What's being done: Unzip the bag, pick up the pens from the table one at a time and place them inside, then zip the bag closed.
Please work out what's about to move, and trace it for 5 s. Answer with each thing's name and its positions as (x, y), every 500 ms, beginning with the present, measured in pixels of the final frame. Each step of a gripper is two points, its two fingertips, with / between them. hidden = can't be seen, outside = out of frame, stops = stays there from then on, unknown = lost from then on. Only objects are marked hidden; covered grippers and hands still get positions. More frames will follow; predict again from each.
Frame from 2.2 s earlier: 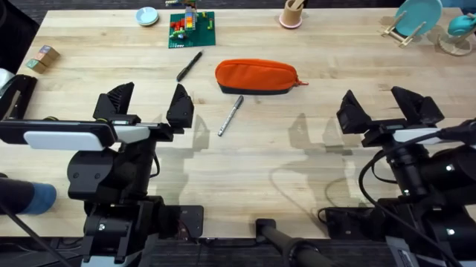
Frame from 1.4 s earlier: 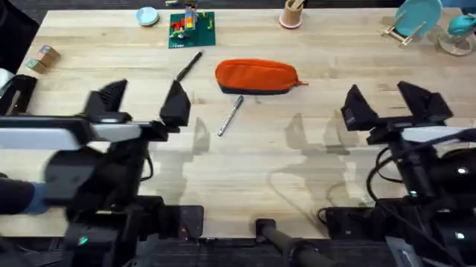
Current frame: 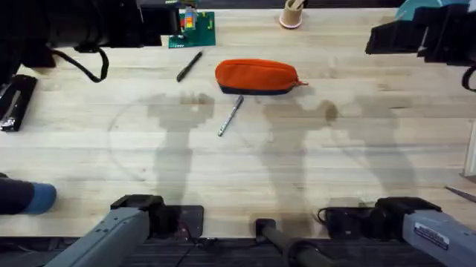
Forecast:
robot's left gripper: (116, 25)/(165, 24) (124, 1)/(173, 15) outside/(187, 21) (198, 13)/(206, 37) (221, 47)/(227, 69) (227, 61)/(230, 75) (229, 65)/(229, 66) stops
robot's right gripper: (373, 47)/(420, 50) (373, 47)/(420, 50) (373, 45)/(420, 49) (373, 45)/(420, 48) (373, 45)/(421, 48) (373, 45)/(421, 48) (373, 48)/(420, 52) (372, 48)/(420, 51) (356, 62)/(398, 49) (354, 65)/(392, 39) (349, 60)/(382, 27)

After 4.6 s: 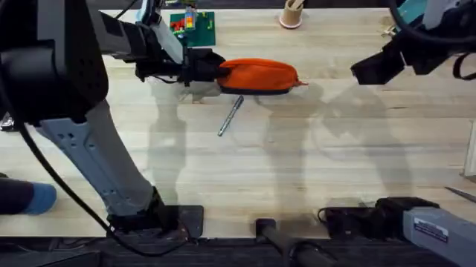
robot's right gripper: (355, 65)/(392, 37) (345, 64)/(375, 30) (333, 76)/(351, 42) (344, 68)/(359, 37) (337, 72)/(350, 46) (329, 75)/(339, 51) (316, 81)/(324, 57) (304, 87)/(310, 64) (298, 85)/(303, 62) (295, 89)/(300, 68) (293, 88)/(298, 68)

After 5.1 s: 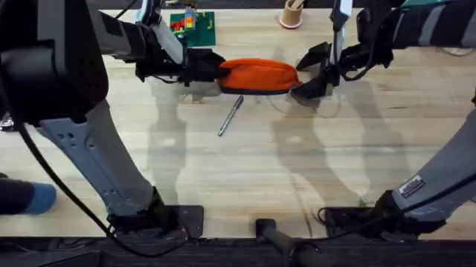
robot's right gripper: (293, 88)/(297, 68) (294, 78)/(295, 77) (295, 78)/(295, 78) (295, 83)/(295, 83) (298, 75)/(298, 75) (299, 71)/(299, 71) (294, 66)/(294, 66) (282, 63)/(282, 62) (267, 59)/(267, 59) (252, 58)/(252, 58) (239, 57)/(239, 57)

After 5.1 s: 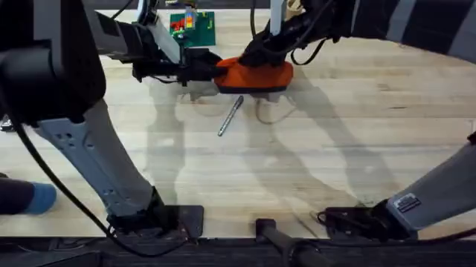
robot's left gripper: (227, 65)/(227, 65) (227, 65)/(227, 65) (226, 64)/(226, 64) (226, 64)/(226, 64) (226, 65)/(226, 65) (227, 65)/(227, 65) (228, 55)/(232, 77) (223, 45)/(229, 69) (205, 20)/(221, 44) (187, 32)/(211, 54) (181, 46)/(207, 70)
robot's right gripper: (238, 57)/(238, 57) (235, 56)/(235, 56) (229, 55)/(229, 55) (225, 57)/(225, 57) (215, 62)/(219, 54) (207, 72)/(219, 50) (214, 47)/(232, 26) (234, 40)/(255, 25) (258, 34)/(284, 21) (274, 57)/(301, 45) (290, 51)/(290, 51)

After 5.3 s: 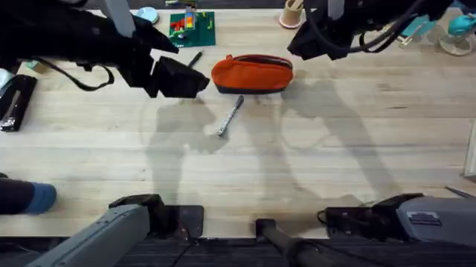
robot's right gripper: (289, 46)/(289, 46) (292, 41)/(292, 41) (283, 51)/(283, 51) (280, 61)/(280, 61) (276, 65)/(276, 65) (272, 72)/(272, 72) (271, 73)/(271, 73) (268, 84)/(272, 64) (267, 86)/(272, 62) (269, 73)/(280, 51) (283, 50)/(300, 25)

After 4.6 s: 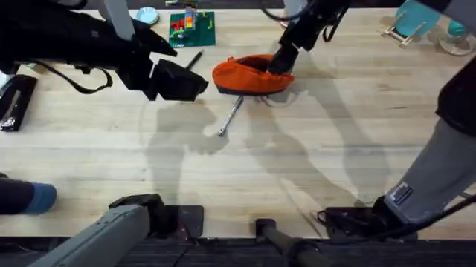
silver pen with grey cap: (231, 116) (231, 116) (231, 116) (231, 116) (231, 116) (231, 116) (231, 116) (231, 116) (231, 112) (229, 106) (228, 100)
robot's left gripper: (178, 54)/(205, 79) (178, 54)/(205, 79) (177, 54)/(205, 79) (172, 57)/(201, 79) (173, 75)/(208, 95) (203, 79)/(238, 94) (212, 98)/(242, 111) (215, 108)/(241, 119) (230, 114)/(230, 114) (230, 113)/(230, 113) (230, 98)/(230, 98)
robot's right gripper: (270, 69)/(282, 47) (292, 41)/(311, 15) (312, 22)/outside (332, 41)/(362, 14) (338, 55)/(369, 28) stops

